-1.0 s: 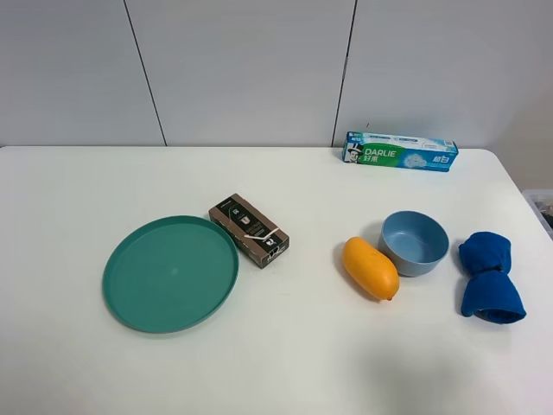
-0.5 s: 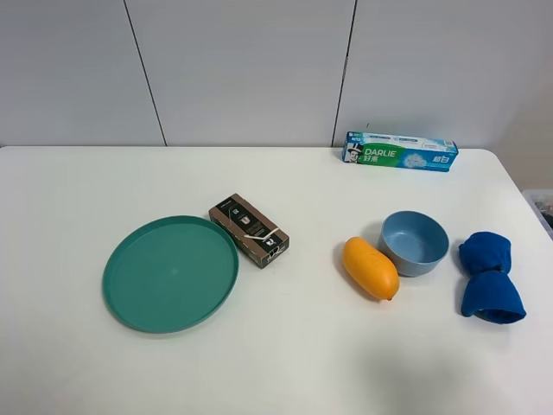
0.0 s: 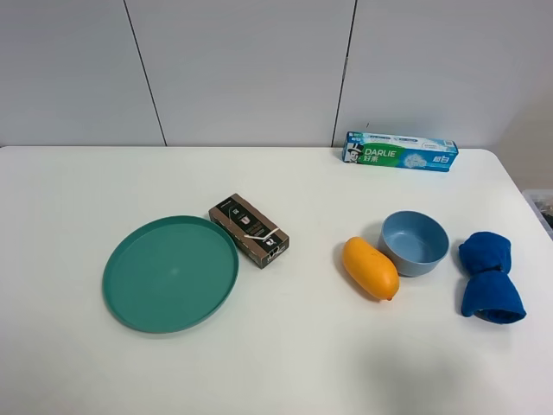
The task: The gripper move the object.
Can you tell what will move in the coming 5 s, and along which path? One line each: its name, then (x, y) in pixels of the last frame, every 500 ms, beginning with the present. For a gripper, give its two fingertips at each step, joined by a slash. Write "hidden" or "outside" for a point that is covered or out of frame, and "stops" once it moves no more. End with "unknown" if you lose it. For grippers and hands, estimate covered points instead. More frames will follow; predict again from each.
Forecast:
rolled blue towel: (491, 278) (491, 278) (491, 278) (491, 278) (491, 278) (491, 278) (489, 278) (508, 276) (488, 225) (408, 122) (318, 139)
black robot gripper: outside outside outside outside (505, 262)/(551, 272) (490, 266)/(547, 276) (472, 273)/(523, 279) (486, 275)/(527, 276) (468, 225)/(505, 222) (386, 128)/(418, 115) (304, 144)/(329, 134)

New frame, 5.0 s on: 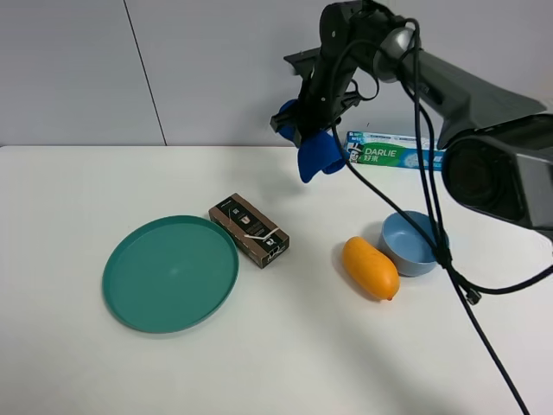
rolled blue towel: (311, 141) (309, 175) (308, 192) stops
black robot gripper: (297, 146)/(321, 136) (296, 180)/(318, 169) (292, 197)/(319, 185) (283, 198)/(324, 184) (264, 141)/(314, 129) (286, 58)/(348, 39) outside outside outside outside outside

